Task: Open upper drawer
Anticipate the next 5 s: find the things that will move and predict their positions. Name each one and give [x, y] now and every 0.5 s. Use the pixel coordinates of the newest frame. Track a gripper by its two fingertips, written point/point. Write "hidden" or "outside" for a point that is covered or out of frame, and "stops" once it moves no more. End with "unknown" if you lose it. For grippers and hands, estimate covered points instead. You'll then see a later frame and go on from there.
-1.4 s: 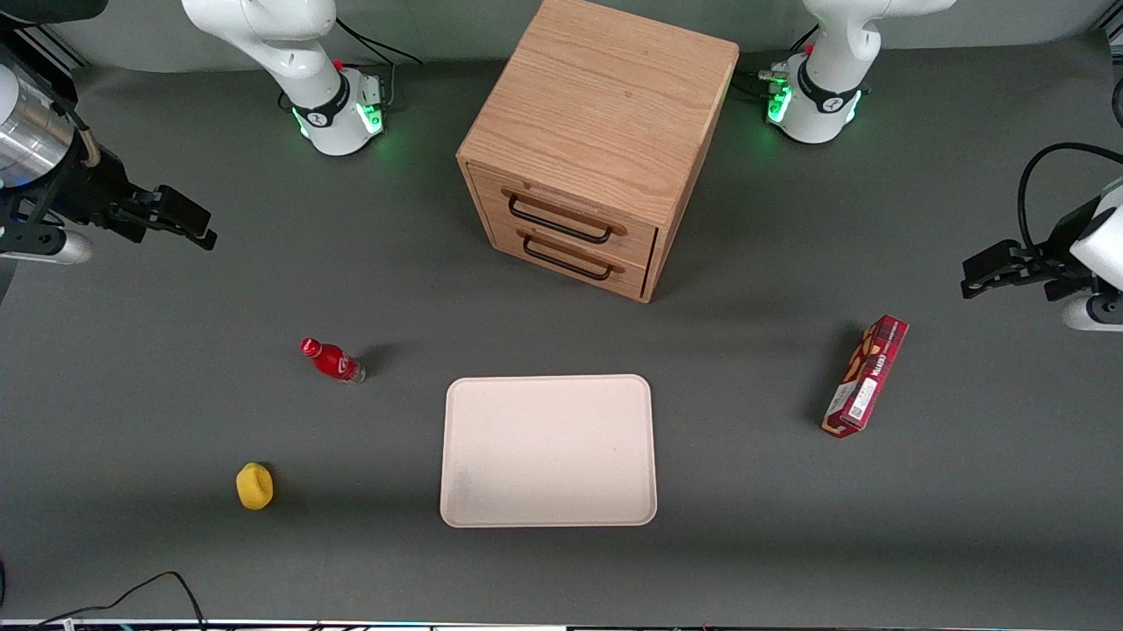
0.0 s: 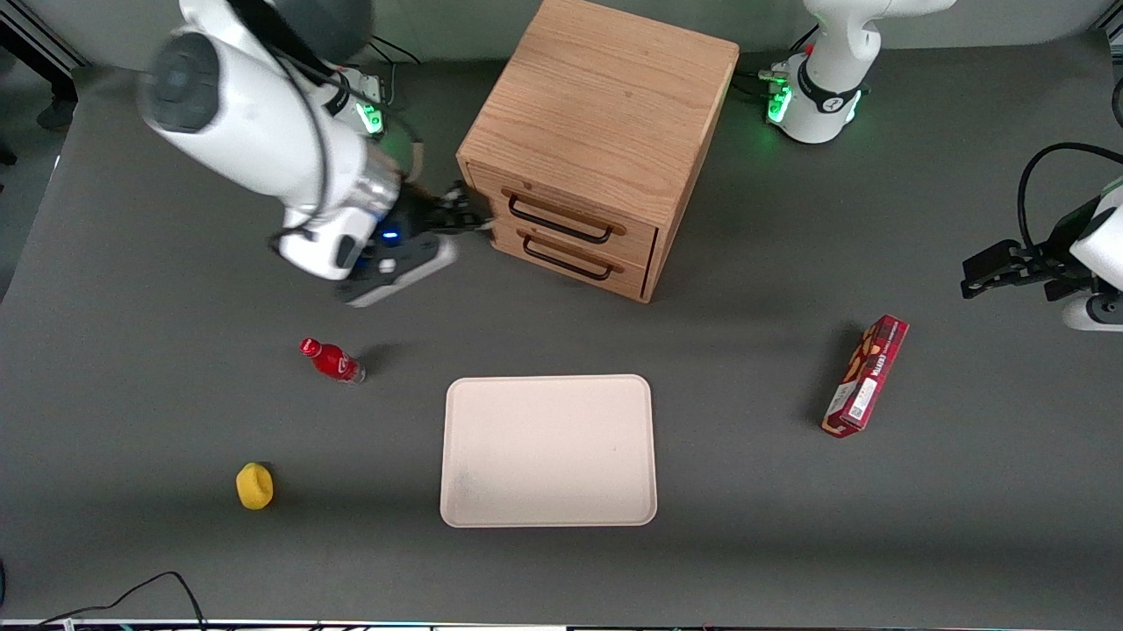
wooden upper drawer with black handle: [590, 153] [590, 153] [590, 153] [590, 153] [590, 153] [586, 160] [576, 182] [563, 209] [552, 236] [543, 256] [538, 268]
gripper: [431, 265]/[489, 236] [527, 270]/[573, 229] [534, 269]/[570, 226] [532, 273]/[563, 227] [530, 269]/[560, 223] [528, 276]/[555, 228] [514, 309]/[539, 260] [485, 339]/[513, 291] [460, 362]/[493, 315] [443, 381]/[479, 335] [429, 395]/[465, 348]

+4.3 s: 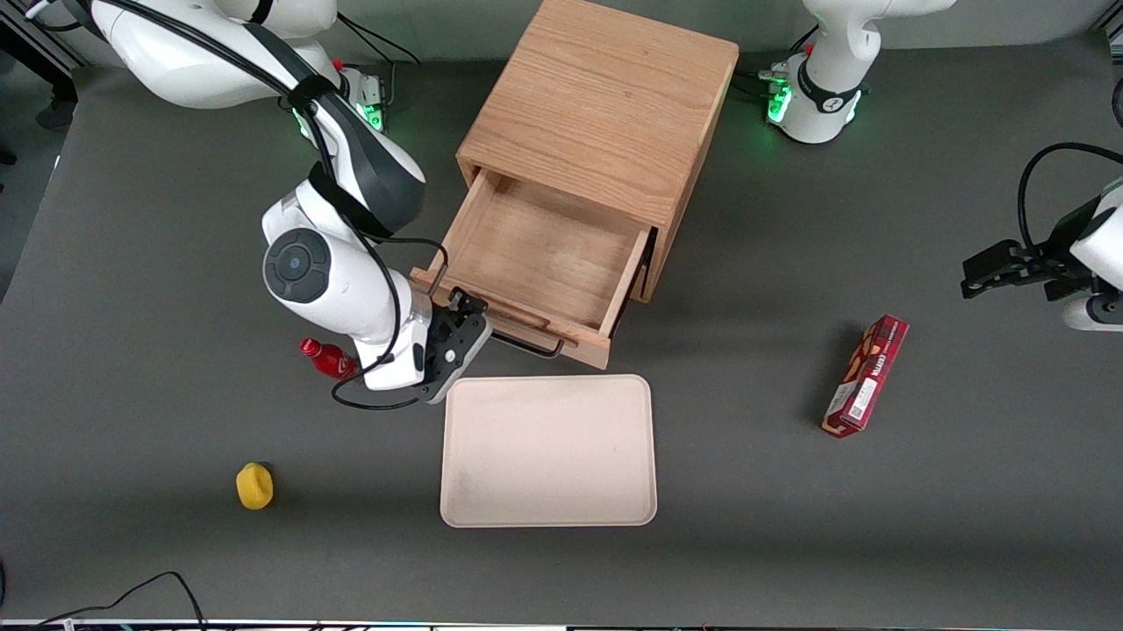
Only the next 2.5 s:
wooden upper drawer with black handle: [546, 251] [540, 263] [535, 275] stops
gripper: [448, 375]/[483, 328] [436, 387]/[472, 341] [426, 399]/[463, 353] [423, 403]/[461, 356] [281, 360]/[335, 325] [138, 231]/[203, 227]

